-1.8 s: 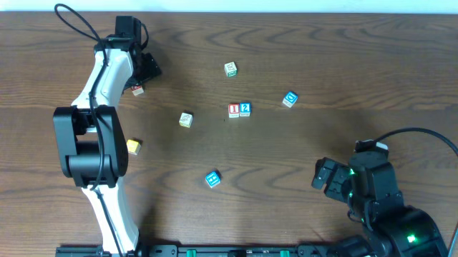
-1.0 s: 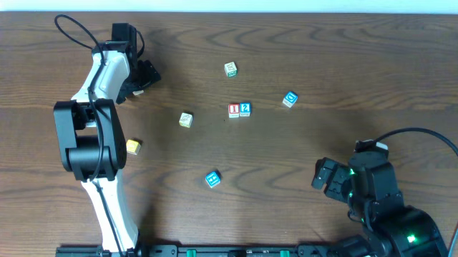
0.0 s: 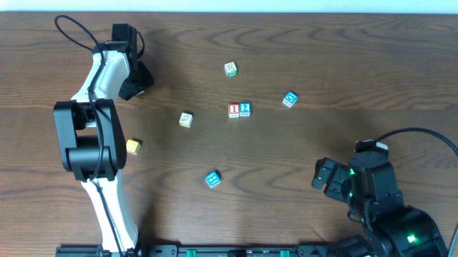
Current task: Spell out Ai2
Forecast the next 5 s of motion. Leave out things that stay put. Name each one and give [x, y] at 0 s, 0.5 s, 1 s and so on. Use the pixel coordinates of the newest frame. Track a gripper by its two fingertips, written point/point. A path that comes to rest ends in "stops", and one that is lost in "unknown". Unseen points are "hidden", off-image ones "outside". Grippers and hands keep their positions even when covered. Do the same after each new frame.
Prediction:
red letter A block: [137, 88] [137, 88] [137, 88] [141, 85] [150, 77] [159, 69] [197, 89] [212, 104] [217, 109] stops
robot's left gripper: [132, 94]/[144, 86] [129, 92]/[143, 84] [131, 91]/[142, 85] [133, 91]/[140, 87] [132, 95]/[140, 92] [153, 70]/[161, 68] [197, 83]/[205, 83] [210, 107]/[218, 107] [218, 111]/[226, 111] stops

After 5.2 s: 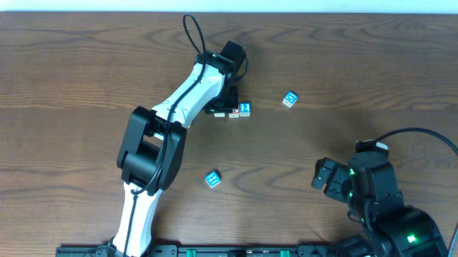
robot's left gripper: [217, 111]/[225, 111] [215, 111]/[226, 111] [215, 111]/[225, 111] [217, 102]/[218, 102] [209, 105]/[209, 105] [210, 112]/[211, 112] [213, 110]/[213, 110] [214, 106]/[215, 106] [216, 106]/[217, 106] [187, 86]/[196, 85] [125, 56]/[170, 49]

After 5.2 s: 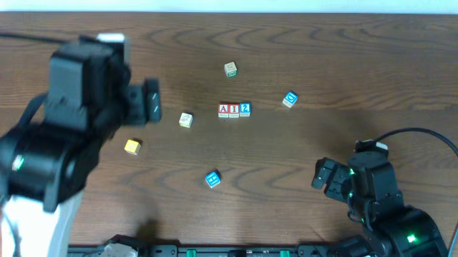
robot's left gripper: [106, 80]/[155, 83] [48, 160]/[105, 155] [80, 174]/[124, 167] [95, 168]/[133, 160] [100, 170]/[136, 162] stops
robot's right gripper: [318, 162]/[355, 175] [318, 162]/[355, 175] [318, 162]/[355, 175] [318, 162]/[355, 175] [318, 162]/[355, 175] [318, 162]/[355, 175] [323, 160]/[361, 174] [329, 156]/[369, 159] [324, 162]/[363, 164] stops

